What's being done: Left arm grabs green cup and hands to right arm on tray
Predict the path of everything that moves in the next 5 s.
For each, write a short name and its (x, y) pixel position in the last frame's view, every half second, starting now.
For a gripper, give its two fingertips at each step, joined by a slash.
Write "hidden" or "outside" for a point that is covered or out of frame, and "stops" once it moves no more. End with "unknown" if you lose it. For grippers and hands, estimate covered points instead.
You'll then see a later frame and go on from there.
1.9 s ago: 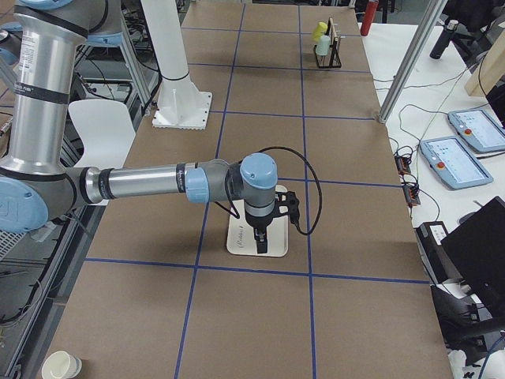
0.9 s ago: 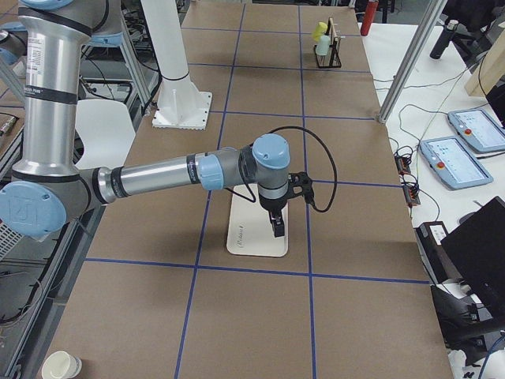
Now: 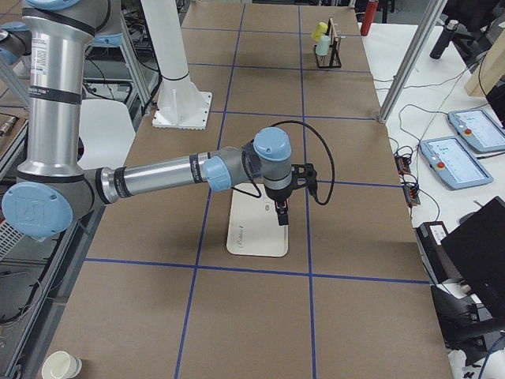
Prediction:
pale green cup: (323, 45) (323, 45) (323, 45) (323, 45) (323, 45) (323, 45) (323, 46) (322, 43) (321, 38) (320, 33) (319, 31)
robot's left gripper: outside outside (309, 8)/(305, 14) (317, 21)/(315, 28) (323, 31)/(322, 40) (323, 37)/(323, 46) (322, 40)/(321, 48) (322, 40)/(321, 47) (323, 38)/(323, 44) (321, 29)/(321, 35) (316, 19)/(315, 24)
robot's right gripper: (280, 197)/(284, 222) (287, 179)/(296, 203) (295, 173)/(304, 195) stops

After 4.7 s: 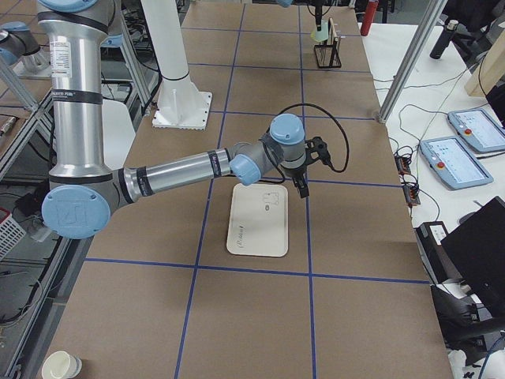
pale green cup: (320, 32) (319, 30) (318, 29) (317, 28) (303, 30) (283, 31) (267, 27) (261, 18) (258, 14) stops
robot's left gripper: (320, 26)/(319, 31) (315, 17)/(315, 22) (315, 17)/(317, 20) (312, 26)/(315, 26) (300, 33)/(304, 29) (280, 30)/(283, 24) (259, 31)/(261, 24) (255, 23)/(257, 13) (256, 15)/(260, 2) (251, 20)/(255, 7) (250, 21)/(255, 9)
robot's right gripper: (293, 172)/(302, 194) (292, 169)/(302, 191) (299, 143)/(302, 167) (305, 108)/(304, 132) (297, 81)/(296, 105) (273, 54)/(275, 78) (256, 30)/(259, 52) (247, 21)/(250, 43) (245, 18)/(249, 39) (247, 14)/(250, 35) (250, 8)/(253, 30)

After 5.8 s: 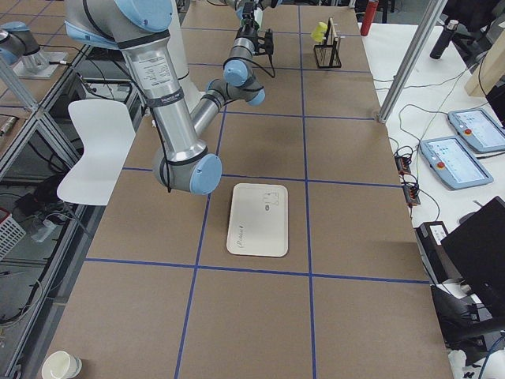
pale green cup: (254, 17) (254, 17) (254, 17) (255, 18) (257, 19) (262, 22) (276, 46) (290, 73) (295, 98) (291, 123) (284, 151)
robot's left gripper: (249, 23)/(254, 11) (248, 25)/(253, 12) (248, 25)/(252, 13) (248, 25)/(252, 13) (247, 25)/(252, 7) (251, 29)/(255, 11) (252, 31)/(257, 14) (258, 39)/(262, 25) (266, 51)/(270, 43) (274, 57)/(276, 54) (285, 46)/(283, 49)
robot's right gripper: (253, 4)/(256, 26) (255, 6)/(257, 27) (256, 7)/(257, 24) (256, 12)/(257, 20) (257, 15)/(257, 18) (261, 17)/(261, 18) (277, 36)/(277, 37) (293, 62)/(293, 63) (300, 95)/(300, 96) (291, 115)/(291, 116) (275, 138)/(276, 139)

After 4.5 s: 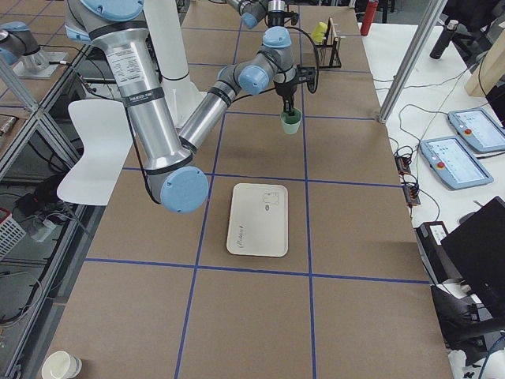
pale green cup: (291, 122) (284, 149) (277, 176) (270, 202) (270, 208) (269, 213) (269, 218) (269, 218) (269, 218) hidden hidden
robot's left gripper: (274, 57)/(275, 54) (284, 48)/(283, 50) (288, 27)/(283, 32) (290, 7)/(284, 14) outside/(284, 1) outside outside outside outside stops
robot's right gripper: (292, 114)/(292, 115) (276, 137)/(276, 137) (266, 163)/(266, 164) (266, 193)/(267, 194) (270, 208)/(270, 208) (268, 211)/(268, 212) (265, 205)/(267, 213) (263, 191)/(268, 210) (272, 186)/(279, 205) (276, 195)/(286, 216) (270, 221)/(280, 246)

